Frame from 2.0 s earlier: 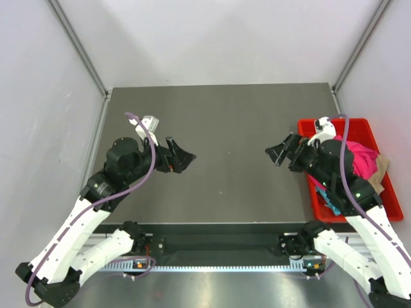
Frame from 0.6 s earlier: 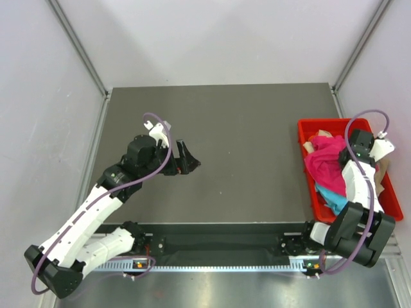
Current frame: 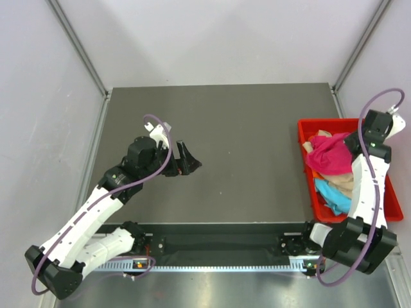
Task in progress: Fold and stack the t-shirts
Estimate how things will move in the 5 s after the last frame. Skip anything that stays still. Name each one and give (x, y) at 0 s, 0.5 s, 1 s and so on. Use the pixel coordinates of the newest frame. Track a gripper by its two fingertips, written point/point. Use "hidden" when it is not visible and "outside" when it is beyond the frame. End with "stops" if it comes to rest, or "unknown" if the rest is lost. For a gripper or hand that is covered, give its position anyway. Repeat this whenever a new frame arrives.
pink t-shirt: (336, 154) (207, 113) (207, 142) (208, 173) (214, 172) (220, 163) (222, 162) (221, 162) (222, 158) (228, 144) (228, 144)
robot's left gripper: (184, 165)/(201, 164) (159, 146)/(177, 139) (157, 173)/(175, 166) (164, 195)/(178, 188) (172, 196)/(176, 194) (175, 180)/(187, 173) (165, 147)/(175, 138) (155, 134)/(164, 125) (159, 133)/(164, 128) (156, 148)/(163, 141) (159, 135)/(166, 128)
robot's right gripper: (352, 141)/(352, 141) (235, 112)/(235, 112) (250, 167)/(256, 168) (253, 177)/(262, 178) (252, 181)/(259, 181) (248, 129)/(254, 130) (242, 137)/(250, 139) (240, 180)/(247, 182) (246, 168)/(253, 172) (265, 137)/(272, 139) (271, 178)/(276, 181)

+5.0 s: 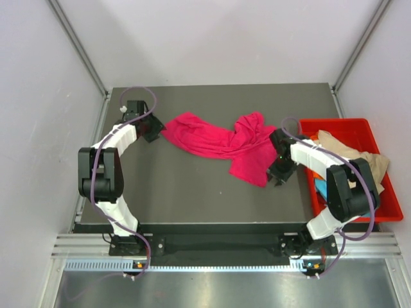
pink t-shirt: (228, 144) (228, 144) (228, 144) (228, 143) (227, 143) (232, 146) (239, 151) (246, 156) (246, 148) (247, 132) (247, 117)
robot's left gripper: (159, 136)/(166, 129) (160, 139)/(167, 131) (158, 139)/(165, 131) (160, 140)/(167, 133) (160, 134)/(165, 129) (162, 132)/(162, 132) (129, 69)/(129, 69) (103, 78)/(103, 78) (116, 70)/(116, 70) (103, 52)/(103, 52) (95, 58)/(95, 58)
robot's right gripper: (271, 180)/(275, 184) (262, 184)/(266, 188) (274, 182)/(274, 182) (275, 175)/(275, 175) (276, 172)/(276, 172) (279, 168)/(279, 168) (310, 95)/(310, 95) (394, 115)/(394, 115) (318, 75)/(318, 75) (339, 53)/(339, 53) (389, 79)/(389, 79)

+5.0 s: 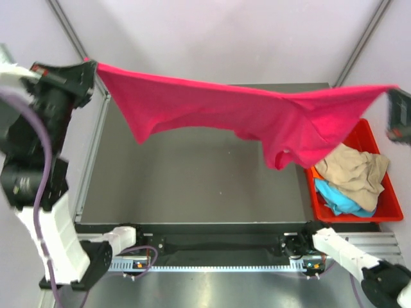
pink t-shirt: (247, 116) (231, 146) (214, 177) (204, 177) (200, 156) (199, 151) stops
robot's left gripper: (92, 61)/(92, 61) (72, 84)/(72, 84) (133, 121)/(133, 121) (135, 113)/(135, 113) (138, 106)/(138, 106) (136, 101)/(136, 101) (127, 111)/(137, 102) (133, 146)/(144, 138) (130, 165)/(139, 158) (121, 173)/(129, 166) (129, 167)/(137, 158)
robot's right gripper: (396, 85)/(396, 85) outside (280, 109)/(280, 109) (248, 89)/(248, 89) (242, 86)/(242, 86) (243, 81)/(244, 82) (251, 93)/(257, 96) (265, 150)/(270, 153) (263, 169)/(267, 172) (271, 172)/(271, 172) (262, 172)/(266, 174)

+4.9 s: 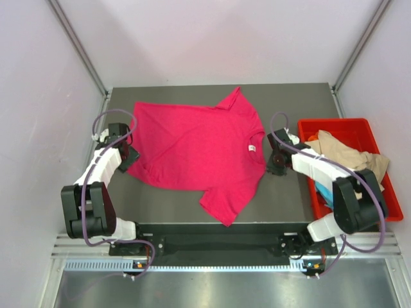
robot's left gripper: (127, 169)/(135, 161) (130, 165)/(139, 156) (125, 164)/(133, 155) (116, 155)/(122, 145) (122, 154)/(128, 145) (125, 154)/(131, 145) (124, 156)/(130, 147) (130, 159)/(135, 152) (132, 159)/(138, 152) (133, 160)/(133, 160) (122, 154)/(122, 154)
robot's right gripper: (270, 171)/(272, 172) (256, 187)/(258, 189) (264, 190)/(268, 191) (233, 208)/(237, 210) (226, 220)/(230, 222) (225, 222)/(230, 225) (228, 223)/(228, 223) (225, 217)/(225, 217) (226, 211)/(226, 211) (229, 209)/(229, 209) (235, 205)/(235, 205)

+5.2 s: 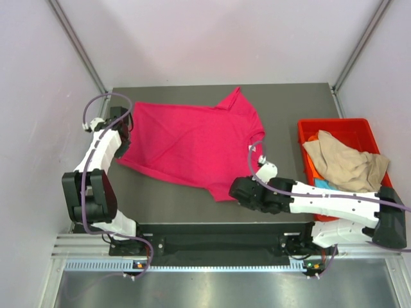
pink t-shirt: (197, 145) (196, 140) (196, 137) stops
robot's left gripper: (118, 156)/(118, 156) (118, 154)/(118, 154) (120, 147)/(120, 147) (121, 140)/(121, 140) (122, 139)/(122, 139) (124, 139)/(124, 139) (126, 139)/(126, 139) (127, 137)/(127, 137) (130, 137)/(130, 137) (123, 139)/(128, 132) (125, 154)/(130, 148)
robot's right gripper: (242, 197)/(242, 197) (257, 179)/(257, 179) (255, 164)/(255, 164) (253, 157)/(253, 157) (256, 147)/(256, 147) (255, 143)/(255, 143) (256, 139)/(256, 139) (256, 136)/(256, 136) (256, 139)/(256, 139) (253, 135)/(253, 135) (251, 134)/(251, 134)

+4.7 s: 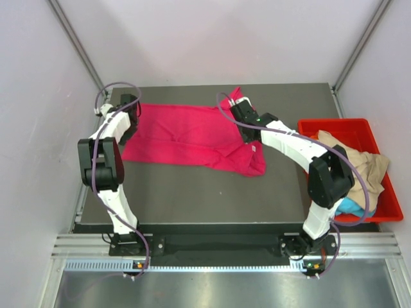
pink t-shirt: (196, 135) (196, 135) (196, 135) (196, 135) (196, 135) (196, 135) (196, 135) (198, 137) (199, 140) (204, 145) (206, 146)
robot's left gripper: (121, 144)/(127, 137) (123, 157)/(129, 151) (121, 156)/(126, 151) (121, 156)/(126, 151) (120, 156)/(126, 150) (121, 155)/(127, 150) (121, 155)/(127, 150) (120, 155)/(125, 151) (118, 161)/(124, 156) (119, 166)/(127, 159) (129, 150)/(139, 141)
robot's right gripper: (252, 136)/(252, 136) (249, 130)/(249, 130) (247, 123)/(247, 123) (243, 126)/(243, 126) (249, 120)/(257, 117) (265, 158)/(272, 161) (262, 165)/(268, 169) (266, 169)/(266, 169) (273, 174)/(273, 174) (279, 180)/(280, 181) (275, 171)/(279, 172)

